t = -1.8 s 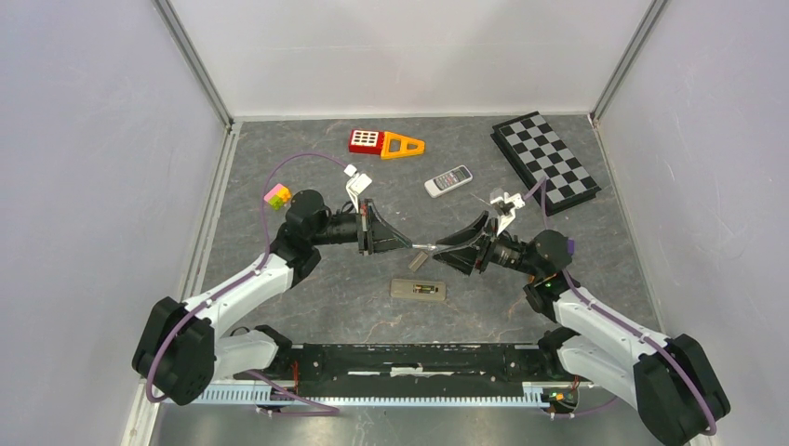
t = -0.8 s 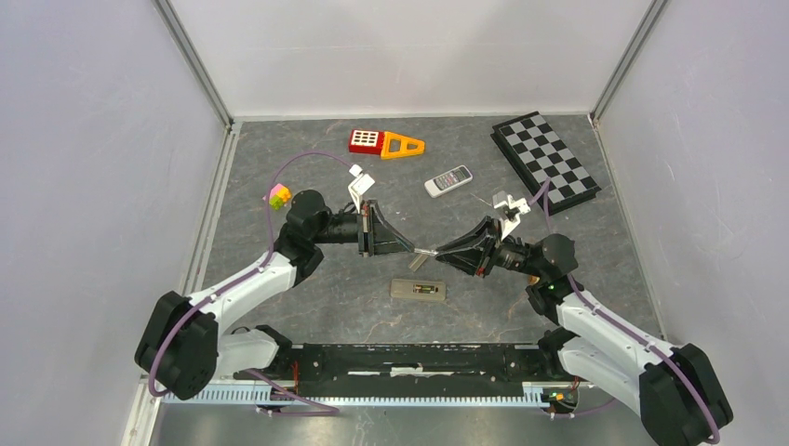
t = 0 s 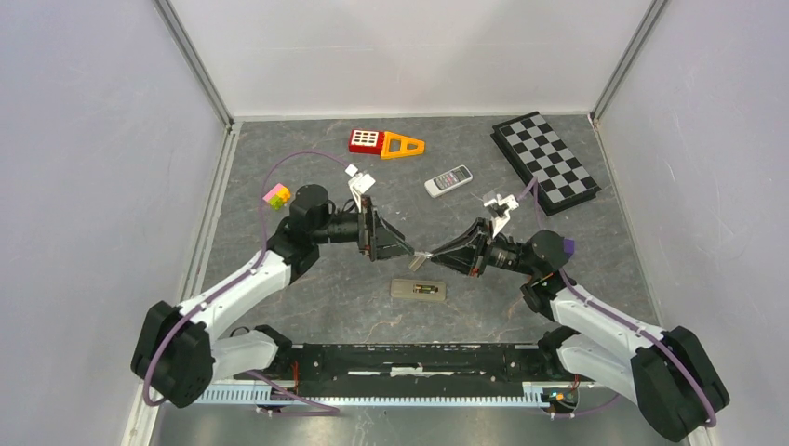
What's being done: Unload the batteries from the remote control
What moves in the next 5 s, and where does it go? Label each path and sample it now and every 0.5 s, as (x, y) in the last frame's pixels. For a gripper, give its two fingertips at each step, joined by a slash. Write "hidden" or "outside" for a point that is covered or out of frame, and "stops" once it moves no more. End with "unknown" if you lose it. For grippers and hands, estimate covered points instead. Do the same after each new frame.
small clear-handled screwdriver: (423, 254) (429, 251) (431, 254) (432, 257) (434, 259) (435, 262) (437, 265) (438, 267) stops
robot's left gripper: (404, 237)/(413, 249) (366, 216)/(388, 222) (358, 231)/(382, 233) (362, 233)/(384, 236) (371, 262)/(396, 265) (376, 279)/(401, 283) (380, 282)/(402, 285) (384, 285)/(403, 288) stops
robot's right gripper: (431, 255)/(431, 253) (438, 252)/(440, 250) (443, 271)/(444, 269) (445, 292)/(445, 288) (442, 285)/(443, 282) (442, 275)/(445, 273) (449, 283)/(451, 281) stops

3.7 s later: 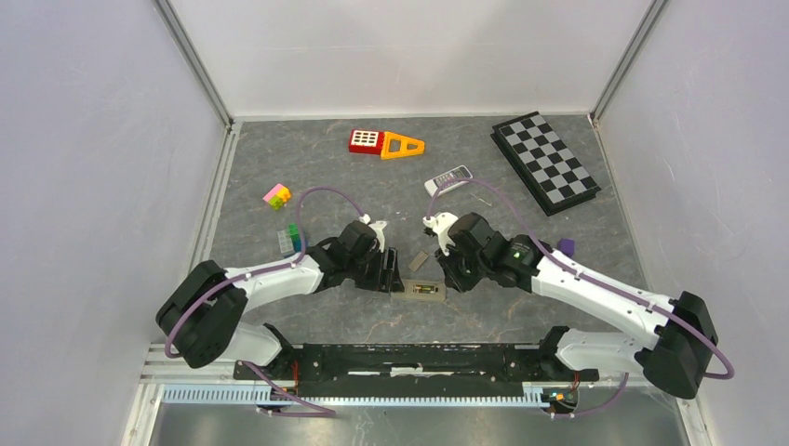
small clear-handled screwdriver: (439, 269) (440, 270) (440, 272) (441, 273) (442, 275) (442, 277) (443, 278) stops

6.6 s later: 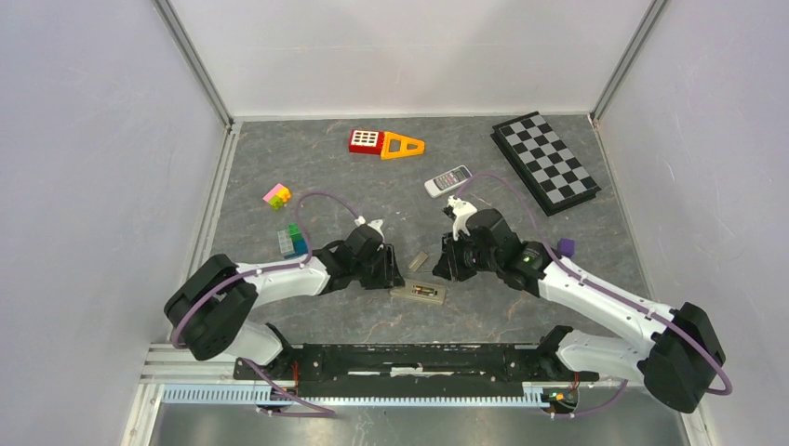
small clear-handled screwdriver: (433, 276) (439, 281) (446, 287) stops
robot's right gripper: (435, 270)/(438, 269) (445, 283)/(448, 281) (450, 285)/(453, 284) (449, 285)/(452, 283) (448, 281)/(451, 280) (448, 286)/(451, 284) (446, 286)/(449, 284) (436, 279)/(439, 278) (448, 282)/(451, 281) (447, 284)/(450, 283) (446, 289)/(449, 287)

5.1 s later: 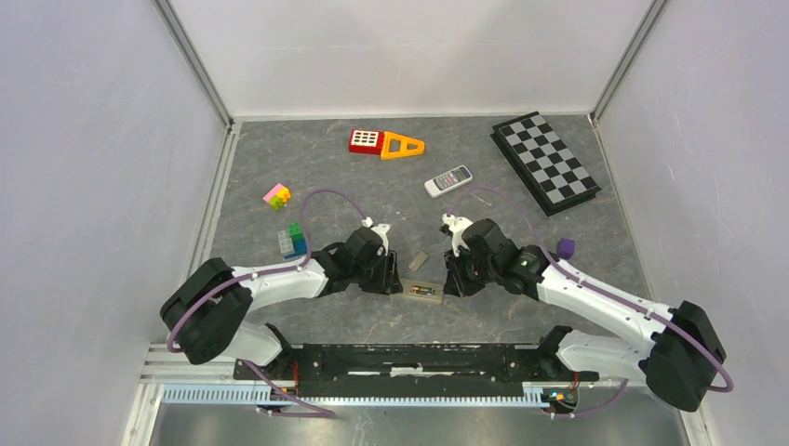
small clear-handled screwdriver: (441, 291) (441, 290) (441, 290) (441, 288) (440, 287) (440, 286) (440, 284) (441, 283) (440, 281) (434, 271) (441, 280)
robot's right gripper: (446, 289)/(448, 287) (446, 286)/(449, 285) (444, 287)/(447, 286) (444, 285)/(447, 284) (444, 284)/(447, 283) (445, 282)/(448, 282) (446, 281)/(449, 281) (447, 279)/(450, 278) (447, 276)/(450, 276) (438, 265)/(440, 264) (449, 276)/(451, 275)

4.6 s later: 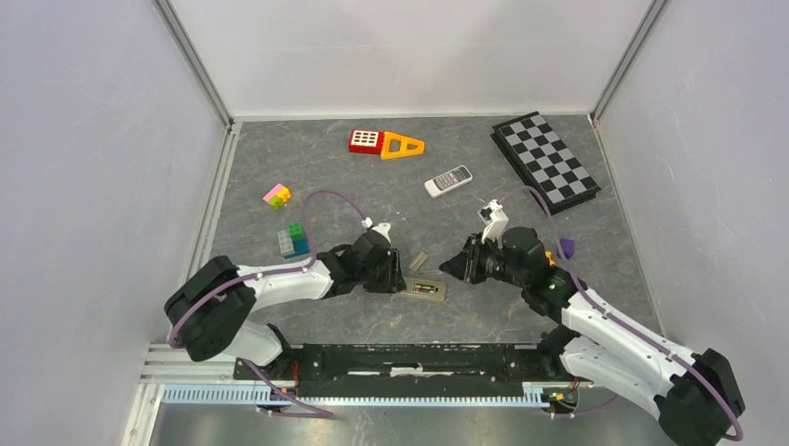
small clear-handled screwdriver: (433, 270) (442, 280) (444, 281) (443, 282) (443, 283) (442, 283) (441, 283) (440, 284) (438, 285) (440, 281) (444, 282)
robot's right gripper: (442, 265)/(444, 265) (450, 278)/(452, 277) (451, 277)/(454, 276) (445, 279)/(448, 278) (447, 278)/(450, 276) (446, 279)/(449, 278) (444, 279)/(447, 277) (443, 280)/(447, 279) (443, 282)/(446, 281) (446, 274)/(450, 273) (449, 277)/(453, 276)

